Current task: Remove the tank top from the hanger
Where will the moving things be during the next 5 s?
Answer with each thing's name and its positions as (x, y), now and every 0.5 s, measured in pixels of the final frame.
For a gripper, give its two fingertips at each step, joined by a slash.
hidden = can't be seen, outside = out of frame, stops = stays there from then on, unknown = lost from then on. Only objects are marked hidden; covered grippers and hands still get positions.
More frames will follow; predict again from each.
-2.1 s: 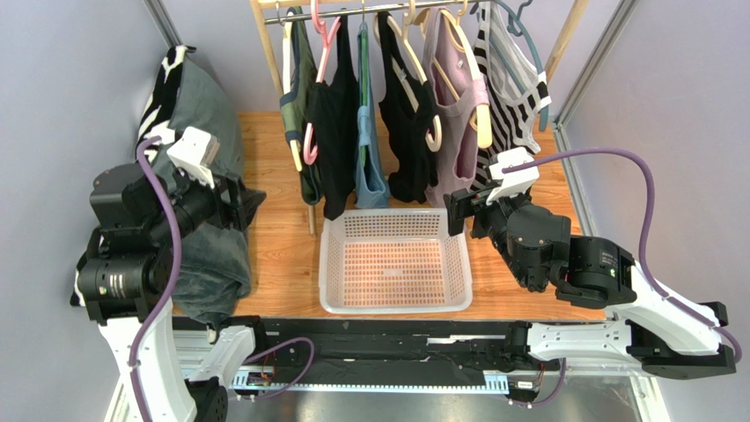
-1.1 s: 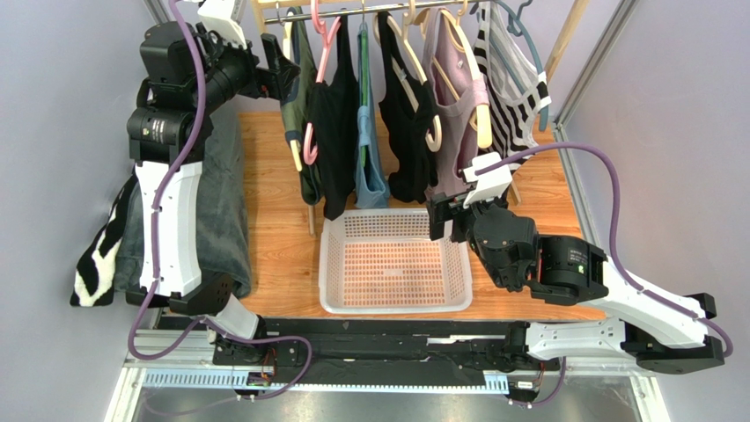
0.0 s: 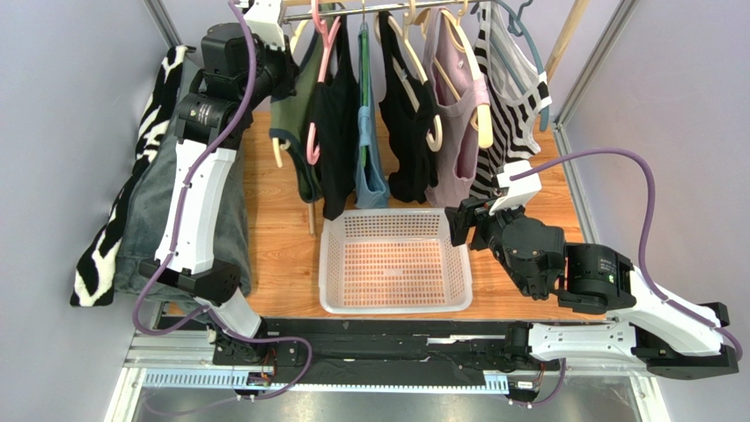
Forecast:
olive green tank top: (299, 115) (293, 118) (283, 130) (273, 174) (276, 161) (278, 145) (267, 133) (233, 151) (214, 137) (267, 154) (304, 183)
cream hanger with metal hook: (287, 84) (280, 86) (265, 101) (259, 144) (263, 118) (267, 91) (258, 90) (196, 133) (112, 109) (133, 110) (211, 141)
robot's left gripper: (293, 68)/(297, 69) (283, 66)/(287, 67) (266, 86)/(270, 87) (261, 142)/(266, 144) (276, 109)/(280, 110) (281, 92)/(284, 93) (267, 76)/(271, 77) (188, 148)/(194, 151) (126, 116)/(135, 119) (155, 111)/(163, 117) (241, 39)/(246, 45)
robot's right gripper: (447, 209)/(478, 201) (448, 210)/(472, 203) (450, 214)/(474, 207) (455, 213)/(479, 207) (470, 212)/(494, 207) (473, 204)/(497, 201) (470, 202)/(494, 199) (476, 202)/(502, 200) (486, 204)/(511, 203) (484, 207)/(510, 205) (474, 209)/(503, 206)

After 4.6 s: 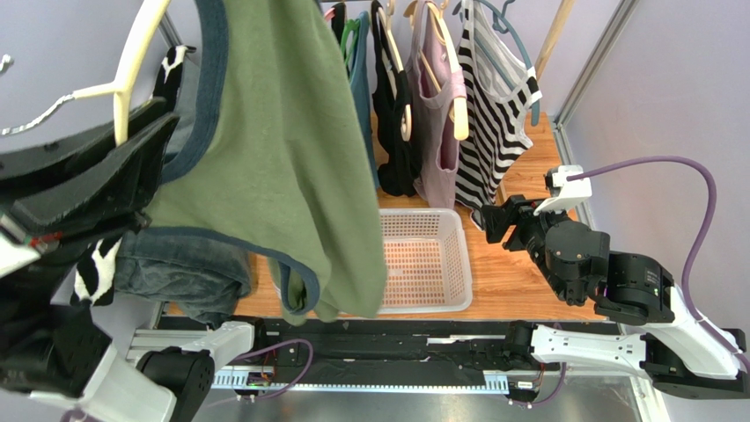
olive green tank top: (277, 158) (308, 187) (340, 217) (353, 232) stops
cream hanger with metal hook: (138, 111) (224, 146) (309, 181) (346, 202) stops
robot's left gripper: (162, 98)/(170, 105) (262, 49)/(266, 54) (318, 153)/(320, 157) (328, 199)/(330, 203) stops
robot's right gripper: (483, 207)/(510, 205) (474, 209)/(503, 205) (459, 201)/(493, 194) (410, 194)/(446, 183) (392, 188)/(422, 182) (407, 179)/(407, 179) (460, 171)/(460, 171) (432, 185)/(453, 182) (406, 195)/(426, 188) (408, 180)/(427, 173) (417, 178)/(437, 171)

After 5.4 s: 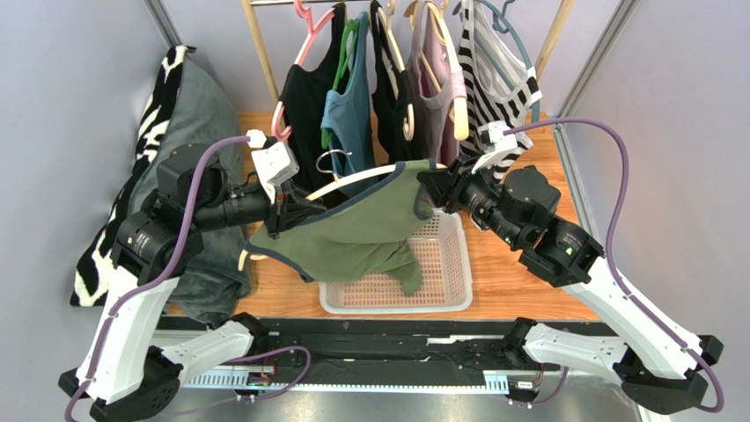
olive green tank top: (350, 233) (349, 235) (350, 235) (349, 235) (349, 235) (354, 231) (359, 231) (363, 237) (364, 243) (355, 248) (355, 251)
cream hanger with metal hook: (340, 205) (336, 208) (338, 207) (338, 207) (338, 207) (338, 206) (340, 203) (343, 198) (349, 195) (365, 198) (373, 216)
robot's left gripper: (324, 204)/(326, 208) (321, 206)/(323, 210) (322, 204)/(323, 208) (321, 206)/(323, 210) (320, 206)/(322, 210) (321, 207)/(322, 211) (319, 206)/(320, 210) (318, 205)/(319, 210) (314, 197)/(316, 202) (343, 198)/(344, 202) (357, 215)/(358, 219)
robot's right gripper: (418, 176)/(424, 174) (421, 182)/(424, 181) (425, 185)/(442, 180) (404, 202)/(426, 194) (402, 197)/(409, 194) (410, 182)/(410, 182) (466, 154)/(466, 154) (481, 184)/(482, 184) (470, 208)/(470, 208) (430, 216)/(453, 206) (446, 224)/(467, 199)

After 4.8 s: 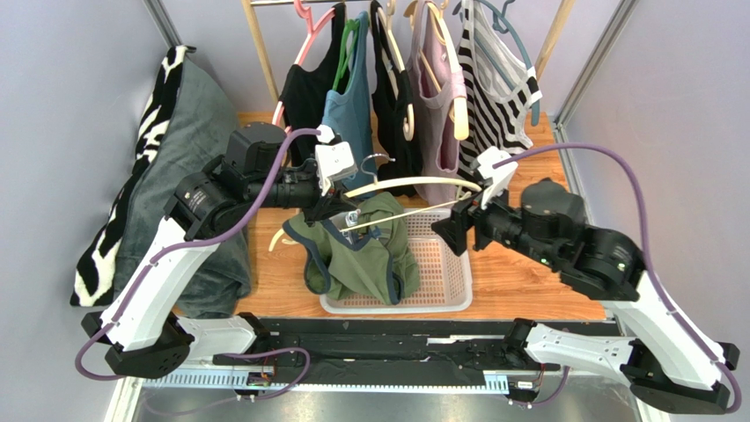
olive green tank top: (355, 250) (354, 252) (354, 254) (352, 255) (364, 247) (368, 241) stops
cream hanger with metal hook: (374, 206) (371, 229) (370, 243) (375, 249) (411, 223) (429, 213) stops
robot's left gripper: (355, 202)/(357, 207) (357, 231)/(357, 236) (355, 237)/(354, 241) (355, 233)/(355, 237) (334, 175)/(344, 215) (344, 189)/(351, 206) (352, 192)/(352, 192) (332, 183)/(332, 183) (349, 190)/(358, 206) (356, 194)/(358, 198) (353, 190)/(353, 190)
robot's right gripper: (433, 225)/(457, 205) (426, 231)/(443, 202) (417, 248)/(426, 225) (418, 251)/(419, 248) (448, 231)/(450, 228) (463, 215)/(466, 211) (463, 216)/(465, 212) (469, 216)/(472, 213) stops

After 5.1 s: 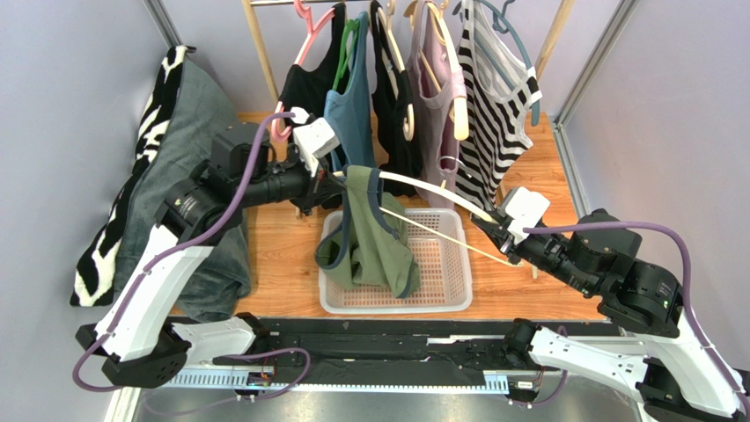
olive green tank top: (368, 238) (359, 230) (372, 231) (401, 252) (396, 265) (395, 263) (394, 260) (394, 259) (396, 267) stops
cream hanger with metal hook: (434, 214) (454, 208) (503, 197) (514, 190) (511, 191) (512, 187) (504, 186) (500, 189) (500, 188) (499, 189) (490, 193)
robot's left gripper: (345, 187)/(345, 187) (320, 168)/(320, 168) (365, 168)/(365, 168) (403, 209)/(403, 209) (367, 200)/(380, 231) (362, 200)/(377, 229) (377, 210)/(378, 211) (379, 211)/(379, 211) (382, 246)/(382, 246) (359, 245)/(364, 274) (353, 199)/(364, 238)
robot's right gripper: (472, 218)/(475, 215) (494, 219)/(497, 216) (550, 221)/(553, 218) (560, 217)/(564, 215) (556, 217)/(560, 214) (555, 213)/(559, 211) (549, 211)/(553, 209) (544, 213)/(548, 210) (545, 213)/(549, 210) (544, 213)/(548, 210) (534, 215)/(538, 212)

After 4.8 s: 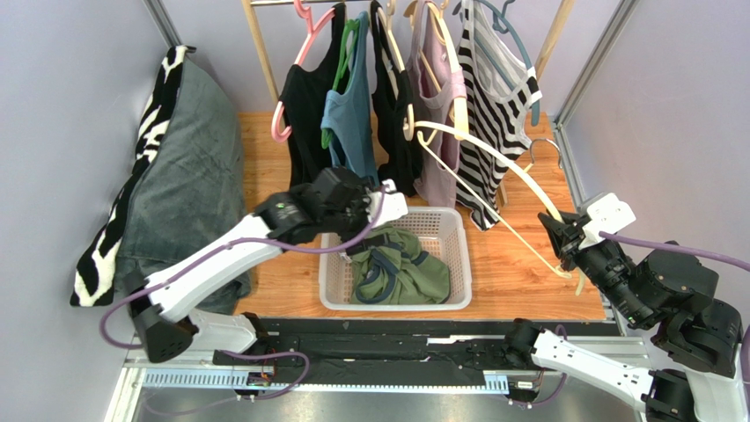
cream hanger with metal hook: (497, 191) (475, 199) (493, 193) (515, 201) (455, 251) (421, 264) (412, 256) (396, 244) (276, 167) (212, 123) (248, 135)
robot's left gripper: (363, 206)/(372, 242) (327, 200)/(332, 250) (343, 214)/(342, 263) (347, 213)/(345, 262) (343, 212)/(340, 263) (346, 251)/(334, 293) (340, 265)/(340, 267) (320, 252)/(320, 256) (235, 255)/(237, 258) (161, 202)/(165, 203) (225, 194)/(228, 196)
robot's right gripper: (539, 213)/(543, 211) (505, 227)/(508, 223) (531, 236)/(535, 232) (540, 253)/(543, 249) (494, 284)/(495, 279) (461, 279)/(461, 274) (460, 282)/(460, 277) (466, 272)/(476, 235) (491, 236)/(523, 192) (479, 233)/(510, 196) (487, 230)/(519, 196)

